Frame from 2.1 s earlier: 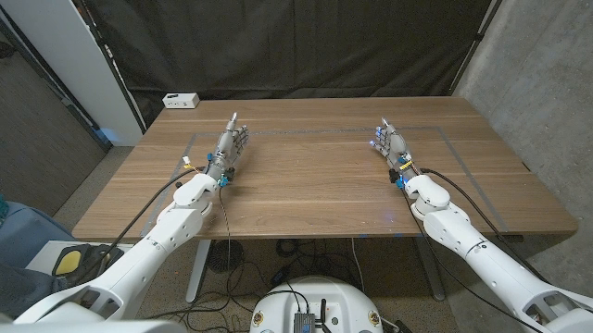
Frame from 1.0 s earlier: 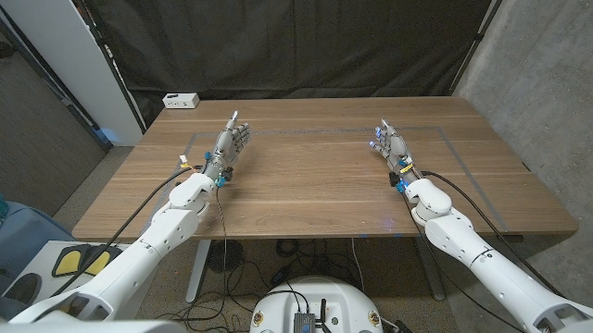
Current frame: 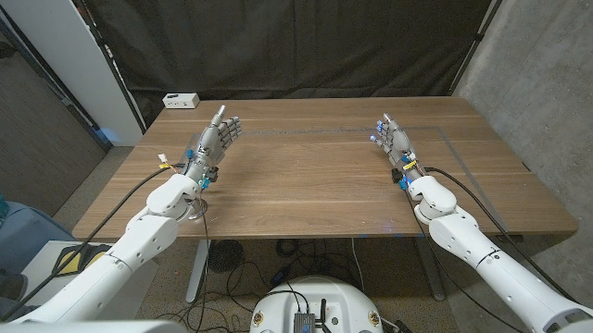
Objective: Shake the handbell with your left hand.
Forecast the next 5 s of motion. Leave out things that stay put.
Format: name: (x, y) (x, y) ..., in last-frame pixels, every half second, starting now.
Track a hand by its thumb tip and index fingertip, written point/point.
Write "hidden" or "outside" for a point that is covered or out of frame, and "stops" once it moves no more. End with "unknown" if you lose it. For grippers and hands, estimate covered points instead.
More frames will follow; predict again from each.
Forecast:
left robot hand: (223, 106)/(237, 118) (214, 105)/(229, 117) (207, 105)/(223, 117) (201, 106)/(217, 116) (192, 109)/(207, 118) (179, 111)/(196, 120) (165, 113)/(183, 122) (151, 116)/(168, 123) (147, 122)/(156, 124) (151, 128)/(147, 123) (155, 135)/(137, 122)
right robot hand: (385, 115)/(379, 123) (382, 114)/(377, 123) (382, 117)/(377, 125) (385, 117)/(379, 125) (385, 116)/(380, 124) (385, 115)/(380, 123) (384, 115)/(379, 122) (382, 115)/(378, 122) (378, 117)/(375, 124) (374, 119)/(372, 127) (370, 121)/(369, 130)

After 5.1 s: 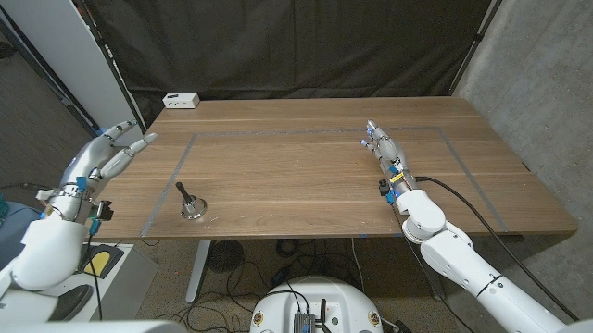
left robot hand: (156, 136)/(135, 122) (168, 146)/(147, 130) (172, 159)/(158, 138) (171, 169)/(170, 147) (170, 175)/(176, 157) (170, 180)/(178, 165) (173, 186)/(182, 172) (177, 192)/(186, 178) (182, 195)/(191, 183) stops

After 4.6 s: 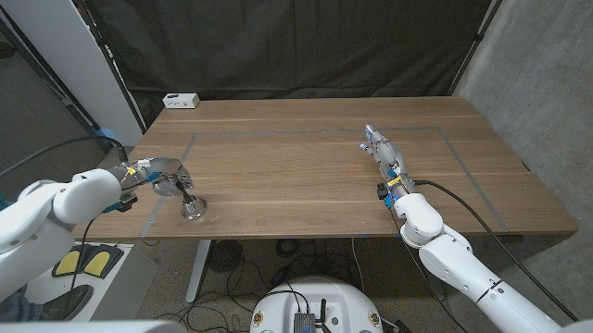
silver handbell with black handle: (192, 203) (192, 203) (193, 202) (196, 202) (193, 194) (192, 181) (192, 167) (192, 153) (212, 144) (238, 137) (273, 125)
left robot hand: (182, 194)/(191, 186) (182, 193)/(190, 188) (183, 193)/(192, 188) (186, 191)/(194, 186) (183, 182)/(192, 179) (182, 169)/(191, 165) (181, 155)/(191, 150) (181, 141)/(190, 135) (201, 132)/(210, 127) (224, 126)/(234, 122) (255, 116)/(264, 112)
right robot hand: (367, 125)/(368, 134) (368, 126)/(368, 135) (369, 127)/(370, 137) (371, 128)/(372, 139) (374, 128)/(374, 138) (376, 127)/(376, 137) (378, 126)/(377, 136) (380, 126)/(379, 135) (387, 123)/(386, 131) (393, 120)/(390, 129) (395, 119)/(392, 128)

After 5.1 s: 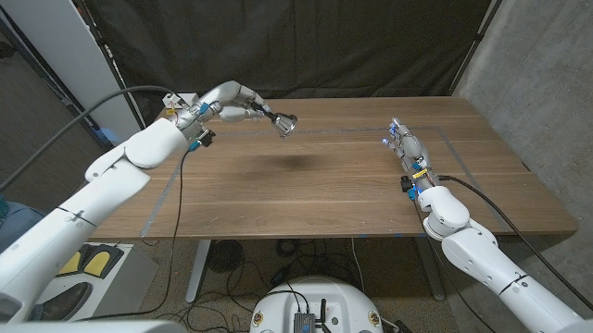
silver handbell with black handle: (281, 122) (296, 86) (298, 100) (288, 120) (259, 149) (231, 179) (211, 150) hidden (134, 76) hidden hidden
left robot hand: (261, 114)/(270, 110) (276, 87)/(279, 78) (276, 95)/(283, 89) (267, 111)/(277, 107) (246, 137)/(255, 135) (225, 164)/(233, 164) (200, 132)/(208, 128) (165, 91)/(169, 85) (149, 77)/(148, 70) (174, 97)/(183, 93) (219, 117)/(229, 114)

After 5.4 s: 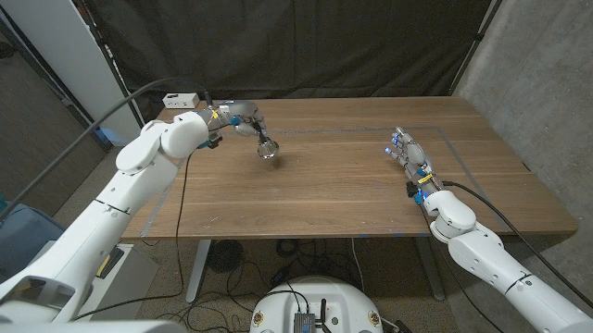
silver handbell with black handle: (266, 145) (313, 134) (304, 130) (294, 125) (284, 120) (250, 143) (221, 163) (199, 143) (154, 94) (162, 94) (184, 106)
left robot hand: (256, 132)/(265, 130) (294, 123)/(304, 121) (285, 119)/(295, 117) (276, 115)/(286, 112) (267, 111)/(277, 107) (242, 130)/(250, 128) (216, 150)/(225, 148) (194, 133)/(203, 130) (159, 89)/(160, 81) (165, 87)/(167, 80) (183, 97)/(189, 92)

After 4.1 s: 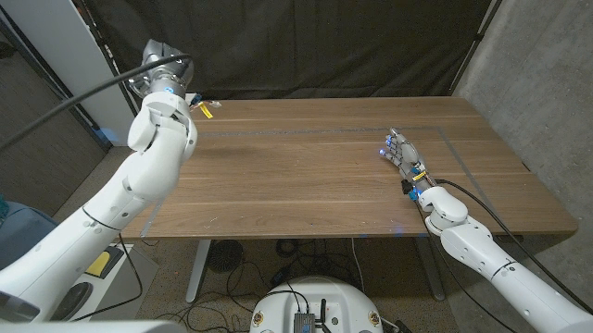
silver handbell with black handle: (144, 83) (166, 96) (189, 109) (221, 124) (275, 137) (312, 124) (304, 112) (295, 101) (284, 103) (277, 104) (280, 109)
left robot hand: (151, 80)/(150, 70) (169, 89)/(172, 82) (186, 99)/(193, 95) (214, 113)/(224, 110) (263, 125)/(273, 123) (292, 114)/(302, 111) (284, 104)/(292, 99) (276, 94)/(281, 86) (267, 93)/(272, 87) (261, 94)/(268, 89) (263, 97)/(271, 93)

